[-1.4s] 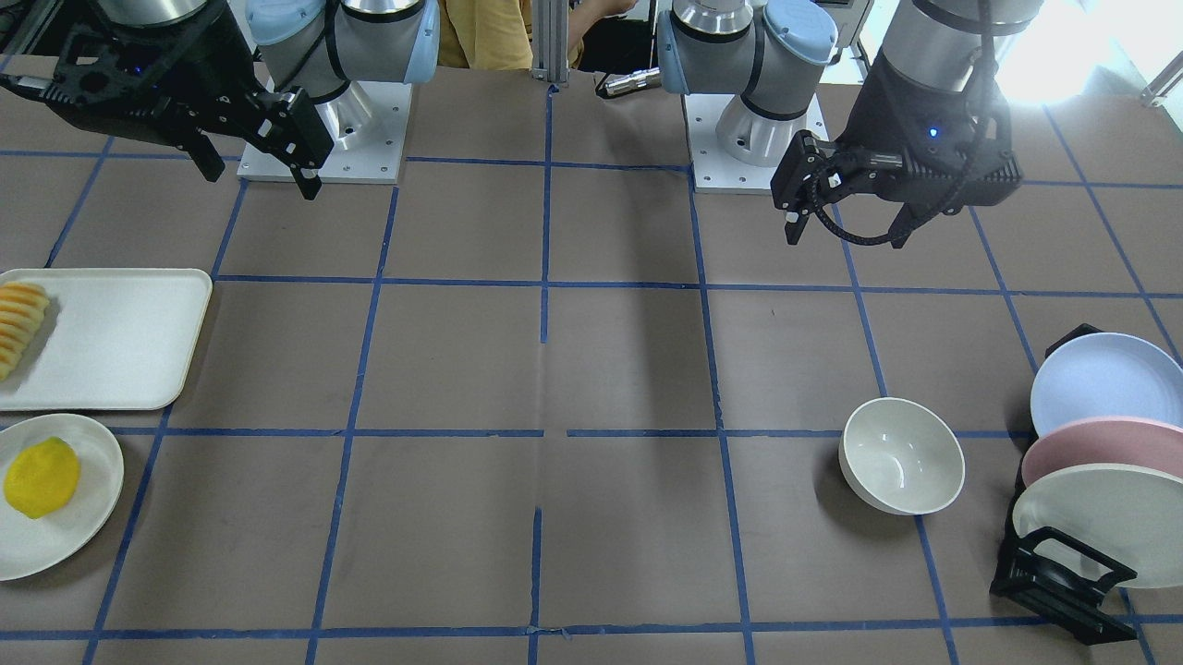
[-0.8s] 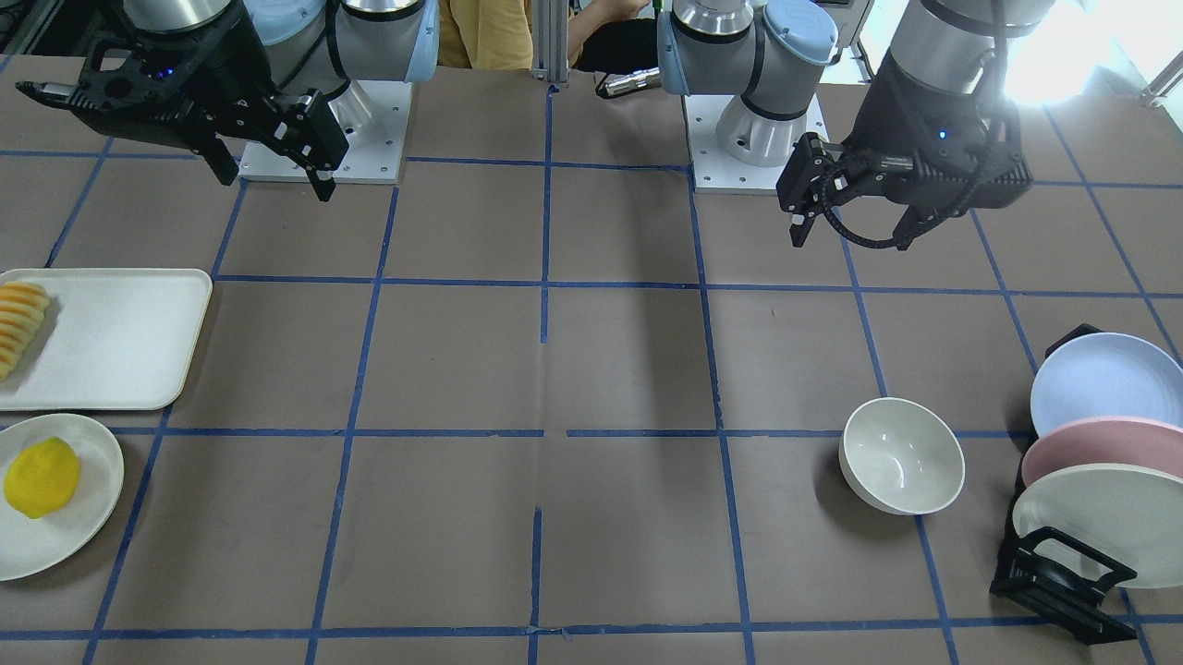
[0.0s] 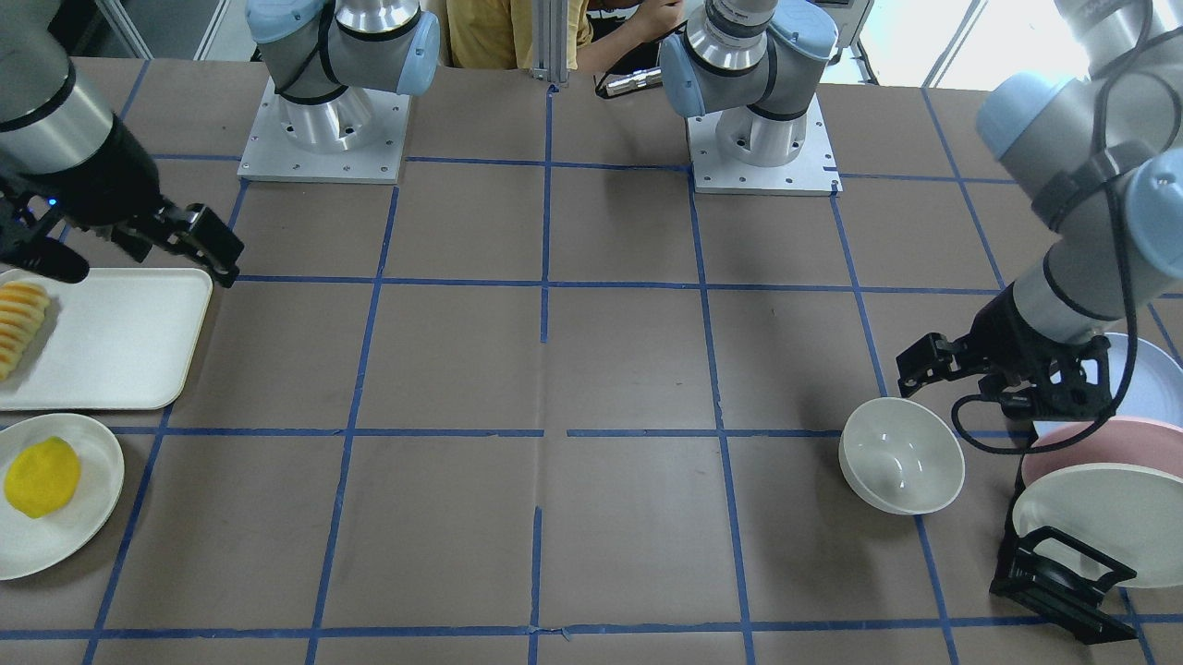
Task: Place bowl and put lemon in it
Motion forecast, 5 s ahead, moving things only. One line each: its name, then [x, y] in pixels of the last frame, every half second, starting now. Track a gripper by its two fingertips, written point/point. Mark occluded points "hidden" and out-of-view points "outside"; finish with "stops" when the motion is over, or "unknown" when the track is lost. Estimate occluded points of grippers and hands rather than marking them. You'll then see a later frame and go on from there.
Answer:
white bowl: [902, 456] [902, 456] [900, 456] [894, 455] [882, 454] [824, 454] [765, 453] [707, 452] [641, 447] [574, 442] [547, 440]
yellow lemon: [42, 477] [42, 477] [42, 477] [42, 477] [45, 472] [64, 438] [84, 403] [107, 371] [182, 371] [257, 371] [365, 382]
robot's left gripper: [978, 392]/[904, 390] [975, 428]/[908, 425] [963, 444]/[898, 440] [955, 457]/[896, 454] [930, 459]/[921, 459] [936, 450]/[936, 450] [916, 444]/[916, 444] [757, 458]/[757, 458] [623, 445]/[623, 445] [596, 437]/[596, 437] [696, 429]/[637, 437]
robot's right gripper: [234, 283]/[153, 260] [125, 366]/[42, 356] [78, 453]/outside [92, 474]/[13, 477] [91, 479]/[18, 479] [60, 465]/[10, 461] [87, 417]/[36, 414] [138, 379]/[88, 374] [214, 372]/[166, 365] [311, 368]/[261, 363] [393, 367]/[343, 363]

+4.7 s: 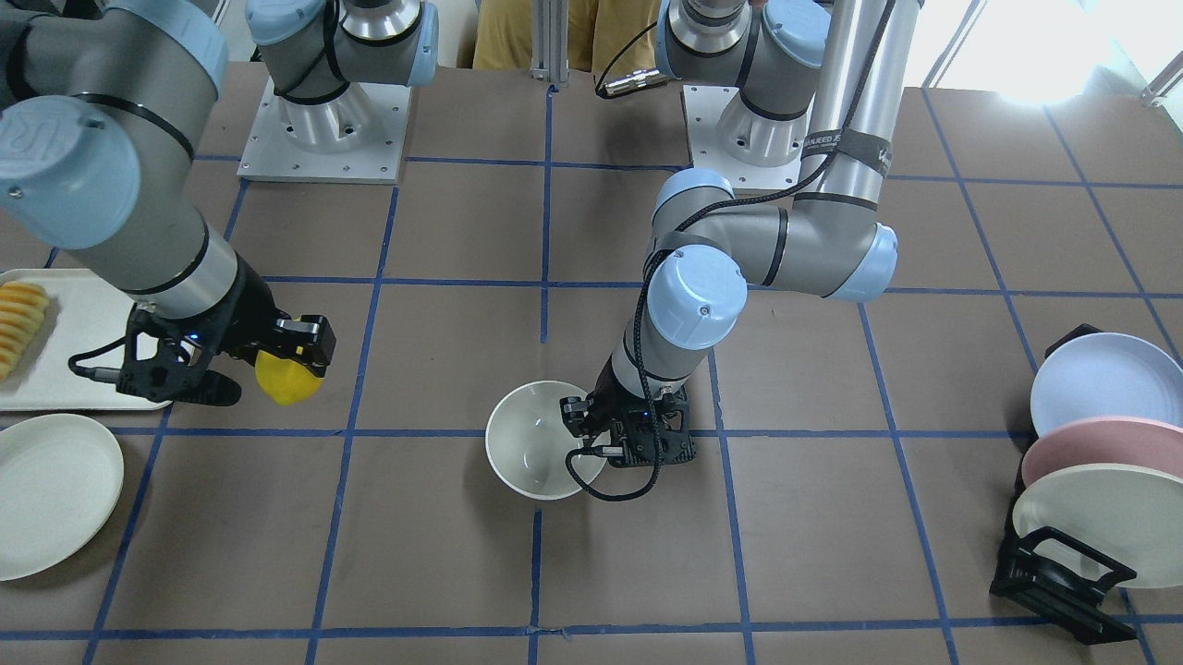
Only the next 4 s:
yellow lemon: [288, 371] [418, 390] [510, 409] [526, 427] [541, 444] stops
robot's left gripper: [621, 443]/[596, 445] [755, 401]/[684, 407] [859, 295]/[774, 294] [859, 241]/[766, 235] [870, 225]/[776, 221] [858, 228]/[766, 222] [865, 222]/[771, 218] stops
robot's right gripper: [347, 369]/[297, 363] [437, 378]/[388, 375] [555, 402]/[510, 398] [574, 423]/[531, 419] [568, 442]/[525, 437] [564, 448]/[521, 442] [570, 451]/[501, 440] [456, 409]/[376, 396] [336, 302]/[244, 294]

